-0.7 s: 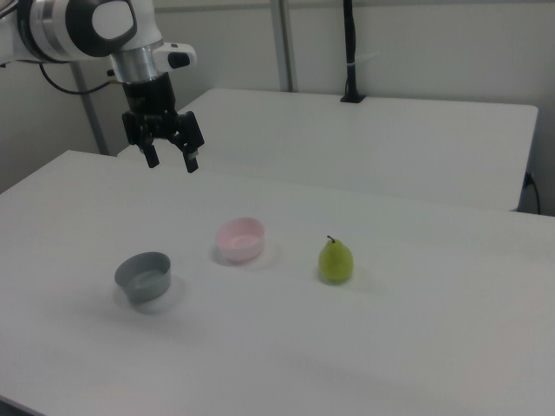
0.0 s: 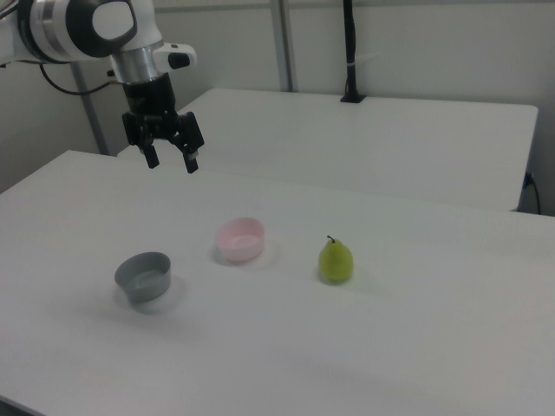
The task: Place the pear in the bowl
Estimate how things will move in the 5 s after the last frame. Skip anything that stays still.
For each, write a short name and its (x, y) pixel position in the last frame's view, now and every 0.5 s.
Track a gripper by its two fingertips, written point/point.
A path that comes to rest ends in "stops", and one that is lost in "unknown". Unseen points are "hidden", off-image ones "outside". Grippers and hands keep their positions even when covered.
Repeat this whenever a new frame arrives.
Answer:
green pear: (336, 261) (336, 261) (336, 261) (336, 261) (336, 261) (336, 261) (337, 261) (339, 261) (336, 251) (328, 226) (281, 201)
gripper: (193, 171)/(158, 167) (213, 170)/(177, 167) (265, 174)/(229, 170) (304, 189)/(269, 184) (331, 224)/(296, 217) (349, 255)/(315, 249) (352, 264)/(318, 258) (352, 266)/(324, 262) (352, 266)/(324, 262) (355, 239)/(326, 236) (295, 200)/(267, 199)

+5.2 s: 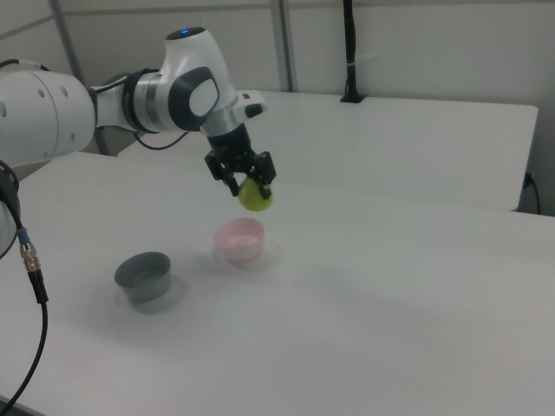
green pear: (254, 192) (243, 201) (233, 210) (236, 217) (239, 224) (239, 229) stops
gripper: (268, 197)/(240, 195) (244, 207)/(218, 205) (245, 215)/(218, 213) (249, 224)/(223, 222) (252, 231)/(227, 230) (252, 231)/(226, 230) (252, 230)/(222, 229) (252, 223)/(223, 222) (245, 193)/(214, 192) (212, 169)/(181, 164) (193, 164)/(158, 159)

